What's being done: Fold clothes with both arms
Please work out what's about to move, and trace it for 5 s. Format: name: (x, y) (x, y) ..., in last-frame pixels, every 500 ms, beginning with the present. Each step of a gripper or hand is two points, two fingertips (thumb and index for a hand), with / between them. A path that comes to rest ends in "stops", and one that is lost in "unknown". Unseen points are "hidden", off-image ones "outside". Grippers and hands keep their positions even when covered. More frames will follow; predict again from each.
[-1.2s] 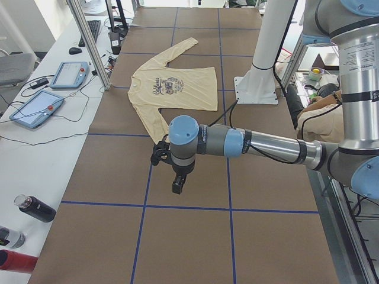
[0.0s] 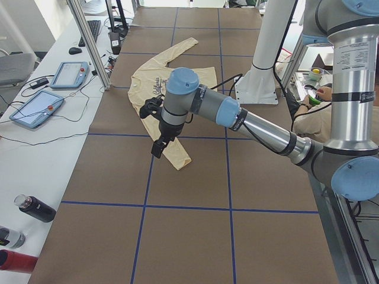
person's hand: (317, 93)/(316, 89) (312, 96)/(311, 92) (306, 99)/(305, 95) (301, 102)/(299, 98) (303, 101)/(302, 97) (306, 101)/(306, 97) (309, 101)/(310, 98) stops
robot's left gripper: (153, 152)/(167, 138) (131, 136)/(147, 125) (136, 132)/(151, 119) (139, 132)/(153, 119) (139, 133)/(154, 121) (139, 134)/(153, 122) stops
robot's right gripper: (190, 1)/outside outside (185, 9)/(184, 6) (191, 23)/(191, 19) (191, 35)/(192, 30) (191, 39)/(191, 34) (190, 40)/(190, 37) (190, 39)/(190, 38) (190, 39)/(190, 38) (188, 38)/(188, 38) (176, 38)/(176, 38)

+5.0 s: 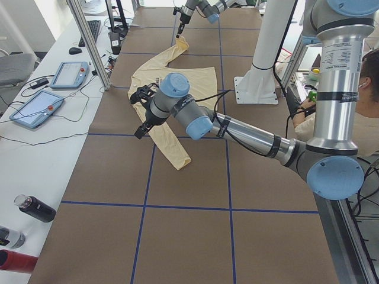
robot's left gripper: (139, 137)/(153, 124) (139, 138)/(153, 125) (139, 139)/(153, 126) (139, 140)/(153, 127) (139, 141)/(153, 128) (138, 142)/(152, 129) (138, 143)/(152, 129) (146, 144)/(156, 130) (162, 150)/(169, 135) (176, 166)/(179, 151) (177, 172)/(179, 159)
robot's right gripper: (177, 38)/(177, 38) (163, 41)/(163, 41) (151, 54)/(151, 54) (145, 73)/(145, 73) (148, 88)/(148, 87) (147, 92)/(148, 90) (144, 92)/(148, 86) (145, 79)/(149, 71) (154, 54)/(156, 47) (169, 28)/(168, 21) (177, 13)/(175, 8)

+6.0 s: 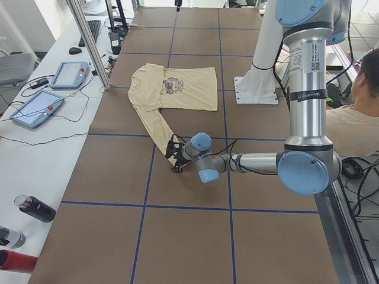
yellow long-sleeved shirt: (168, 99) (168, 99) (168, 99) (168, 99) (168, 99) (168, 99) (168, 98) (168, 97) (168, 94) (169, 90) (169, 88)
robot's left gripper: (173, 170)/(175, 159) (176, 171)/(178, 160) (176, 170)/(178, 161) (176, 170)/(178, 162) (177, 170)/(178, 163) (178, 168)/(178, 166) (179, 162)/(179, 161) (174, 137)/(174, 136) (167, 93)/(167, 93) (159, 68)/(159, 68) (149, 53)/(149, 53)

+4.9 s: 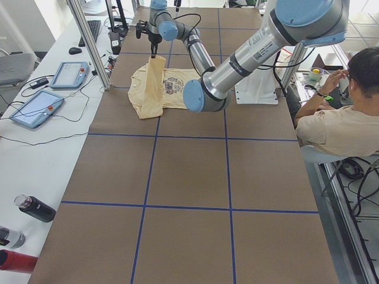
person's hand: (344, 77)/(349, 72) (344, 77)/(349, 71) (345, 77)/(349, 71) (345, 78)/(350, 72) (345, 78)/(351, 73) (347, 79)/(352, 73) (349, 78)/(353, 72) (350, 75)/(353, 69) (349, 71)/(353, 65) (351, 72)/(354, 66) (352, 73)/(356, 66)
robot's left gripper: (151, 55)/(151, 55) (151, 56)/(151, 55) (155, 57)/(155, 57) (155, 55)/(155, 53) (158, 57)/(155, 48) (166, 65)/(166, 54) (179, 82)/(180, 70) (190, 98)/(191, 85) (199, 109)/(200, 97) (209, 111)/(209, 100) (213, 112)/(212, 103)
robot's right gripper: (177, 12)/(175, 6) (177, 12)/(175, 6) (177, 12)/(175, 6) (177, 12)/(175, 6) (177, 12)/(175, 6) (176, 14)/(175, 9) (182, 22)/(181, 18) (196, 39)/(195, 34) (204, 49)/(203, 43) stops

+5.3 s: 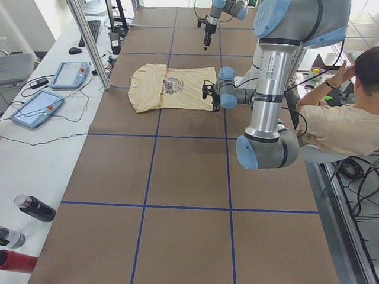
person's hand: (353, 73)/(356, 67) (354, 76)/(358, 70) (355, 78)/(360, 74) (357, 78)/(361, 72) (360, 76)/(363, 69) (360, 76)/(363, 70) (359, 76)/(364, 71) (356, 76)/(361, 71) (352, 75)/(356, 71) (348, 75)/(351, 71) (345, 75)/(349, 71)
robot's left gripper: (213, 112)/(213, 104) (214, 112)/(214, 106) (214, 111)/(214, 107) (214, 109)/(214, 109) (214, 106)/(214, 106) (215, 105)/(214, 104) stops
robot's right gripper: (205, 50)/(204, 45) (205, 50)/(204, 45) (205, 50)/(204, 45) (205, 50)/(204, 45) (208, 55)/(208, 50) (213, 66)/(213, 60) (213, 70)/(213, 65) (213, 70)/(213, 65) stops

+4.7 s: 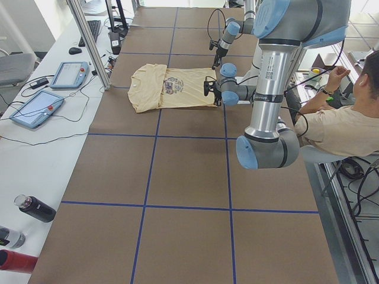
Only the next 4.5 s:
yellow long-sleeved shirt: (171, 88) (177, 86) (183, 85) (185, 86) (183, 88) (180, 89) (177, 90) stops
person's hand: (346, 75)/(349, 71) (345, 75)/(349, 71) (344, 75)/(348, 71) (344, 76)/(348, 72) (344, 76)/(348, 73) (342, 77)/(346, 73) (342, 77)/(345, 73) (346, 80)/(350, 73) (350, 83)/(355, 74) (352, 84)/(356, 75)
robot's left gripper: (215, 104)/(215, 104) (216, 98)/(216, 98) (228, 82)/(228, 82) (232, 78)/(232, 78) (208, 85)/(208, 84) (188, 85)/(188, 85) (176, 87)/(176, 87) (165, 95)/(165, 95) (161, 104)/(161, 104) (160, 104)/(160, 100)
robot's right gripper: (213, 69)/(212, 68) (212, 65)/(212, 65) (224, 49)/(224, 49) (225, 45)/(225, 45) (204, 51)/(204, 51) (188, 47)/(188, 47) (176, 50)/(177, 50) (168, 58)/(168, 58) (166, 62)/(166, 62) (162, 60)/(163, 58)

